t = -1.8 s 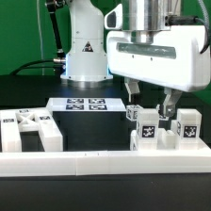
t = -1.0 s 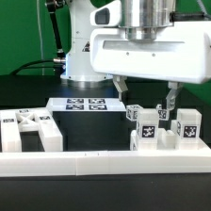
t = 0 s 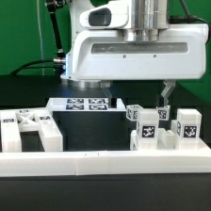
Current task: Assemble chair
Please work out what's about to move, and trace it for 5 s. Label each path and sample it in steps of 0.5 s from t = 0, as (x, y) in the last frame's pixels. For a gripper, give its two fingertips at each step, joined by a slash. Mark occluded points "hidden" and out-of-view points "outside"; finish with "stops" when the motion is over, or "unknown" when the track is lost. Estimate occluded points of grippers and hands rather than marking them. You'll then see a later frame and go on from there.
white chair seat with legs: (166, 140) (166, 140) (166, 140) (166, 140) (166, 140) (166, 140) (166, 140) (163, 139) (154, 125) (147, 116) (142, 120)
gripper: (117, 106)/(157, 106) (122, 109)/(161, 108) (119, 122)/(157, 122) (118, 124)/(156, 124) (119, 130)/(155, 130) (121, 137)/(157, 137) (119, 144)/(154, 144) (127, 143)/(145, 143) (114, 135)/(132, 136) (112, 120)/(131, 120) (108, 112)/(126, 113)

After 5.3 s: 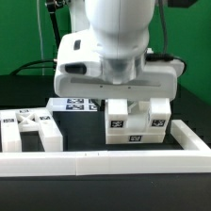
white chair seat with legs: (137, 120) (130, 118) (126, 118) (123, 118) stops
gripper: (105, 109)/(123, 110) (101, 105)/(118, 107) (97, 100)/(113, 103) (89, 99)/(121, 105) (79, 94)/(114, 94) (75, 98)/(110, 98) (68, 102)/(106, 101) (57, 108)/(96, 107) (45, 103)/(83, 104) (22, 103)/(58, 100) (18, 106)/(54, 103)

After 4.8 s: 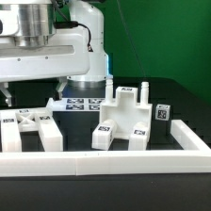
white chair backrest: (29, 129) (29, 129) (29, 129) (29, 129) (29, 129) (31, 127) (32, 121) (37, 107) (41, 92) (56, 79) (60, 76)
gripper: (16, 104)/(52, 100) (24, 114)/(60, 110) (31, 127)/(66, 123) (32, 137)/(67, 132) (37, 138)/(62, 135) (43, 137)/(58, 135) (44, 129)/(60, 127) (50, 106)/(66, 104) (47, 102)/(63, 101) (56, 88)/(70, 89) (59, 86)/(74, 87)

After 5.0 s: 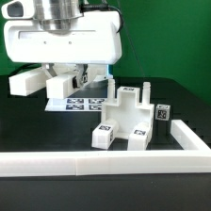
white chair backrest: (60, 76) (83, 67) (108, 67) (123, 67) (129, 70) (130, 73) (130, 73) (129, 73) (129, 73) (129, 73) (130, 74)
gripper: (59, 86)/(74, 87) (86, 73)/(101, 73) (109, 72)/(125, 72) (132, 73)/(148, 74) (135, 76)/(151, 77) (134, 79)/(150, 79) (136, 79)/(152, 79) (136, 79)/(151, 80) (134, 79)/(149, 80) (134, 79)/(150, 80) (136, 79)/(151, 80)

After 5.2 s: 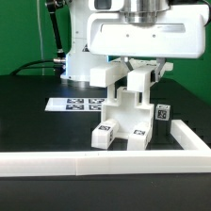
white chair seat with legs: (124, 118) (125, 119) (126, 119) (126, 119) (126, 119) (126, 119) (126, 119) (125, 119) (122, 118) (119, 118) (118, 117)
white chair backrest: (131, 74) (132, 74) (133, 75) (133, 75) (133, 75) (133, 74) (131, 74) (131, 75) (127, 83) (124, 91) (123, 94)
gripper: (136, 79)/(151, 80) (136, 79)/(151, 80) (139, 80)/(154, 80) (139, 80)/(155, 80) (139, 79)/(155, 80) (140, 79)/(156, 79) (138, 79)/(154, 79) (138, 80)/(154, 81) (135, 88)/(151, 89) (131, 97)/(146, 98) (130, 102)/(145, 103)

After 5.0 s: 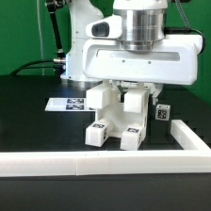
white chair seat with legs: (118, 117) (117, 117) (117, 117) (117, 117) (117, 117) (117, 117) (117, 117) (117, 117) (112, 120) (107, 123) (102, 126)
white chair backrest: (123, 94) (122, 95) (122, 96) (122, 96) (122, 96) (122, 96) (122, 96) (122, 96) (115, 98) (109, 101) (102, 104)
gripper: (130, 102)/(145, 103) (118, 98)/(152, 101) (115, 90)/(151, 92) (119, 80)/(155, 81) (115, 82)/(150, 84) (122, 82)/(155, 83) (124, 83)/(156, 85) (128, 87)/(159, 89) (125, 90)/(158, 92) (115, 92)/(148, 94) (104, 95)/(139, 96)

